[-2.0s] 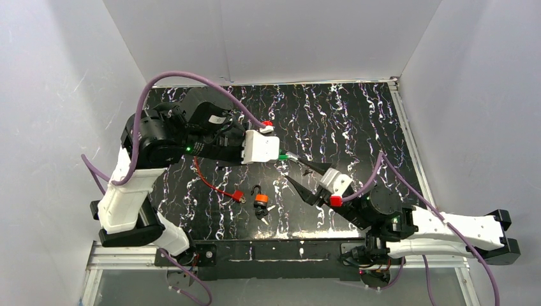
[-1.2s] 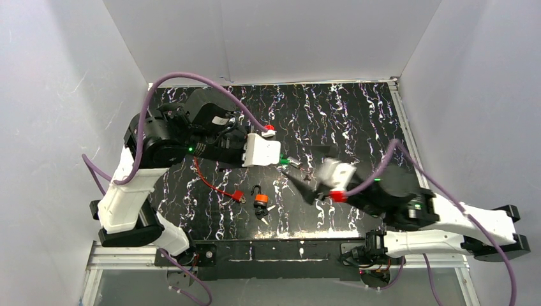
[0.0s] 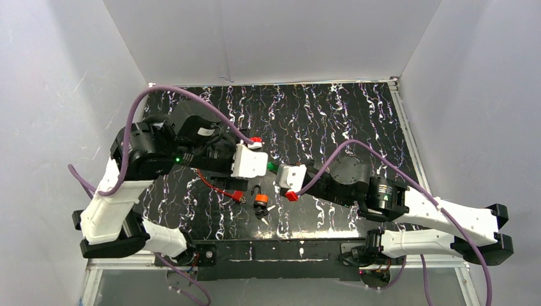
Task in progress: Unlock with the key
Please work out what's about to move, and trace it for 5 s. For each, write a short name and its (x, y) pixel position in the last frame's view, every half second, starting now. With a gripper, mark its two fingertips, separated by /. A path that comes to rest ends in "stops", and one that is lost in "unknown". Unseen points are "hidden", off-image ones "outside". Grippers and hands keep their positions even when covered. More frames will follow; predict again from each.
left gripper: (267, 170)/(269, 163) (272, 172)/(274, 165) (277, 172)/(279, 165) (281, 172)/(283, 165) (281, 171)/(283, 164) stops
right gripper: (276, 178)/(281, 166) (277, 177)/(282, 167) (279, 177)/(283, 167) (280, 178)/(284, 167) (270, 181)/(283, 155) (327, 158)/(325, 153) (318, 162)/(317, 158) (309, 166)/(309, 162) (301, 169)/(302, 166) stops

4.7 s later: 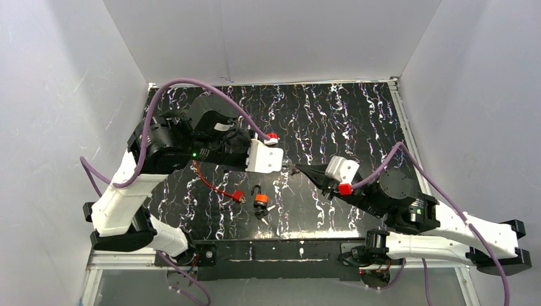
right gripper: (296, 167)/(297, 164) (299, 171)/(301, 165) (299, 175)/(302, 167) (294, 175)/(298, 167) (305, 175)/(308, 168) (295, 167)/(300, 161) (293, 164)/(296, 160) (289, 162)/(291, 159) (290, 157)/(291, 154) (288, 155)/(289, 151) (300, 157)/(309, 146)

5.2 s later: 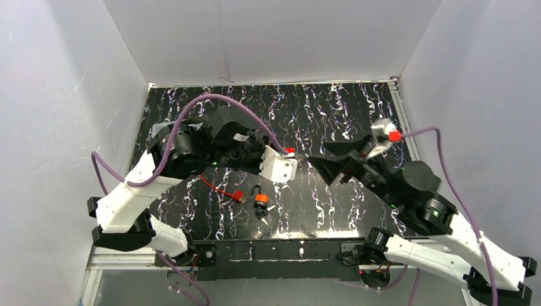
green cable lock: hidden (253, 145) (252, 142) (254, 140) (261, 139) (265, 146) (268, 155) (272, 165) (274, 168) stops
small metal key: (300, 163) (310, 143) (320, 126) (320, 124) (330, 124) (325, 131) (319, 138) (314, 146) hidden hidden hidden
left gripper: (287, 169)/(289, 162) (284, 150)/(284, 143) (286, 136)/(285, 128) (286, 134)/(284, 127) (294, 134)/(292, 126) (280, 135)/(281, 128) (264, 137)/(268, 131) (254, 141)/(260, 135) (258, 144)/(266, 137) (256, 148)/(268, 138) (243, 137)/(251, 132)
right gripper: (308, 159)/(323, 144) (292, 164)/(307, 147) (277, 152)/(300, 138) (286, 135)/(298, 132) (298, 134)/(310, 131) (301, 144)/(312, 140) (305, 154)/(314, 150) (307, 164)/(314, 159) (304, 170)/(310, 166) (299, 169)/(307, 167) (300, 165)/(312, 166)

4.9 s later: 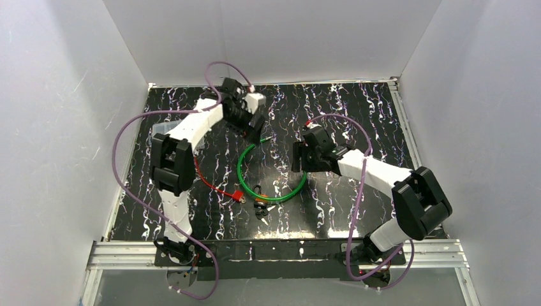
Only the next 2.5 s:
left gripper: (250, 142)/(260, 139) (198, 110)/(197, 90) (206, 154)/(202, 138) (208, 170)/(206, 155) stops
right gripper: (294, 170)/(306, 170) (336, 138)/(351, 143) (369, 147)/(385, 152) (360, 159)/(373, 164) (355, 162)/(368, 167) (355, 161)/(368, 167)

